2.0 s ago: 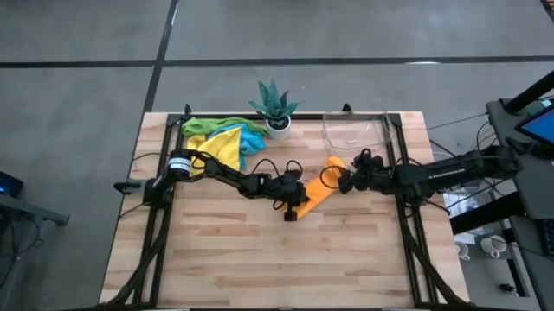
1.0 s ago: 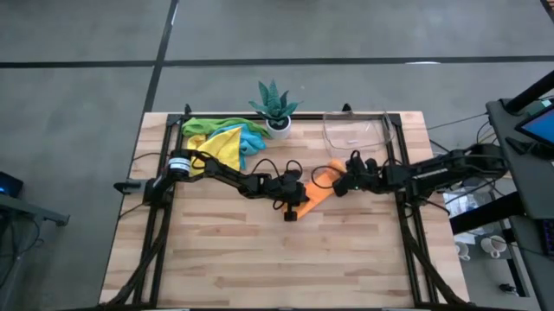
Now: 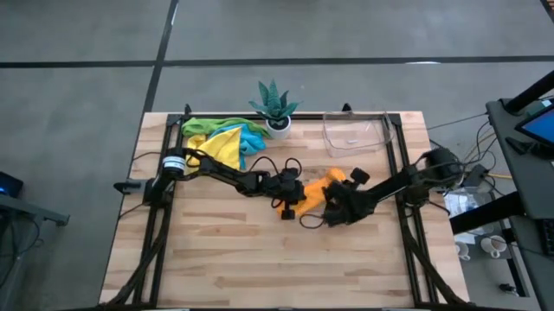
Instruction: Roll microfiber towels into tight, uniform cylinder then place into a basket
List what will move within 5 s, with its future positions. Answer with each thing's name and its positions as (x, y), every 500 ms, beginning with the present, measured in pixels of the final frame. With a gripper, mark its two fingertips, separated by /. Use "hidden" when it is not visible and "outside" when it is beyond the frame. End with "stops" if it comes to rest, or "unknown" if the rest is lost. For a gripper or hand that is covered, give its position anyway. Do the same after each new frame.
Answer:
robot's left gripper: (306, 198)/(306, 198) (306, 198)/(306, 198) (307, 191)/(307, 191) (317, 181)/(317, 181) (322, 186)/(322, 186) (319, 192)/(319, 192) (323, 182)/(323, 182) (324, 184)/(324, 184) (321, 187)/(321, 187) stops
robot's right gripper: (341, 182)/(341, 181) (338, 188)/(338, 188) (333, 192)/(334, 192) (333, 193)/(333, 193) (332, 193)/(332, 193) (331, 193)/(331, 193) (331, 193)/(331, 193) (331, 193)/(331, 193) (330, 193)/(331, 193) (332, 197)/(336, 190) (339, 193)/(345, 188)

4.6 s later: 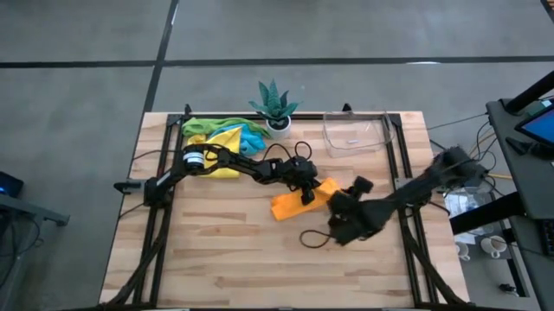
robot's right gripper: (338, 197)/(342, 190) (339, 189)/(344, 185) (331, 187)/(331, 187) (324, 199)/(324, 199) (324, 197)/(324, 197) (324, 193)/(324, 193) (324, 193)/(324, 193) (323, 193)/(323, 193) (329, 187)/(329, 186) (329, 186)/(337, 182) (324, 189)/(332, 185)

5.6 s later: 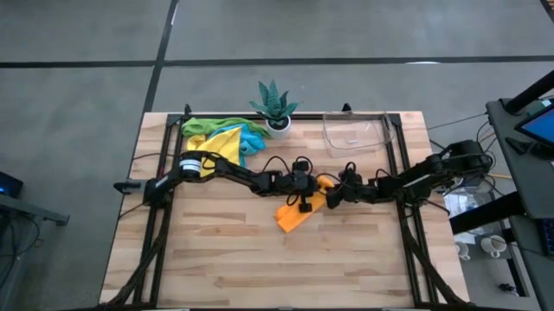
orange microfiber towel: (305, 204) (308, 201) (310, 199) (310, 197) (314, 196) (314, 195) (314, 195) (313, 195) (312, 196) (311, 196) (304, 200)
robot's left gripper: (320, 187)/(320, 187) (324, 190)/(324, 190) (324, 192)/(324, 192) (323, 193)/(323, 193) (325, 195)/(325, 195) (325, 180)/(325, 180) (327, 183)/(327, 183) (326, 179)/(326, 179) (327, 184)/(327, 184) (324, 179)/(324, 179) (303, 187)/(303, 187)
robot's right gripper: (326, 189)/(328, 188) (332, 184)/(332, 184) (330, 179)/(330, 179) (331, 178)/(332, 178) (337, 177)/(337, 177) (336, 177)/(336, 177) (336, 178)/(336, 177) (333, 178)/(334, 178) (333, 178)/(334, 178) (330, 181)/(331, 181) (322, 183)/(322, 183)

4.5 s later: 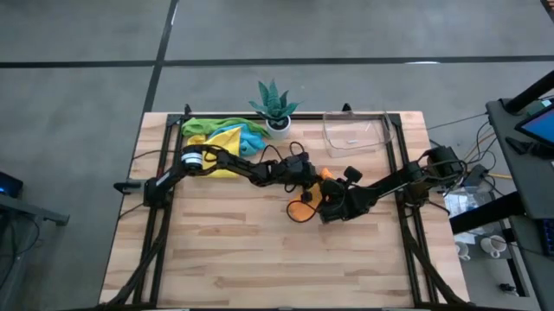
orange microfiber towel: (311, 196) (304, 200) (301, 202) (299, 201) (298, 201) (296, 200) stops
robot's left gripper: (324, 179)/(324, 179) (303, 187)/(303, 187) (314, 189)/(314, 189) (315, 186)/(315, 186) (314, 184)/(314, 184) (311, 178)/(311, 178) (306, 176)/(306, 176) (305, 167)/(305, 167) (309, 189)/(309, 189) (302, 191)/(302, 191) (302, 190)/(302, 190)
robot's right gripper: (330, 181)/(331, 181) (322, 183)/(322, 183) (319, 184)/(319, 183) (318, 187)/(318, 187) (315, 191)/(315, 191) (315, 193)/(315, 193) (310, 195)/(311, 194) (310, 195)/(310, 194) (309, 195)/(310, 195) (305, 198)/(307, 195) (318, 191)/(323, 185)

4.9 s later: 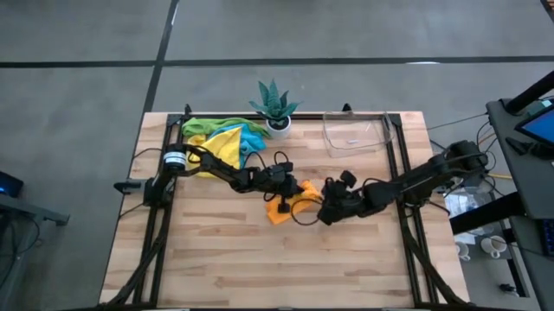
robot's right gripper: (319, 195)/(324, 187) (311, 186)/(311, 186) (305, 194)/(305, 194) (301, 203)/(301, 203) (295, 199)/(295, 199) (317, 200)/(317, 200) (316, 185)/(316, 185) (306, 181)/(306, 181) (308, 193)/(308, 193) (313, 197)/(313, 197) (314, 198)/(314, 198)

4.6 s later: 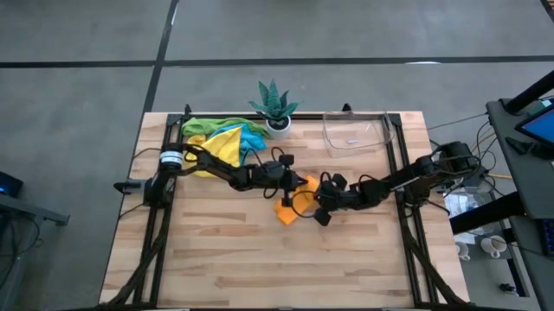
orange microfiber towel: (298, 200) (299, 196) (300, 193) (301, 189) stops
robot's left gripper: (308, 181)/(308, 181) (301, 193)/(301, 193) (302, 186)/(302, 186) (296, 172)/(296, 172) (301, 190)/(301, 190) (314, 187)/(314, 187) (312, 188)/(312, 188) stops
robot's right gripper: (314, 198)/(314, 198) (314, 198)/(314, 198) (314, 198)/(314, 198) (314, 198)/(314, 198) (314, 198)/(314, 198) (314, 198)/(314, 198) (314, 198)/(314, 198) (324, 185)/(326, 182) (327, 187)/(333, 184) (315, 190)/(322, 187) (317, 188)/(324, 184)

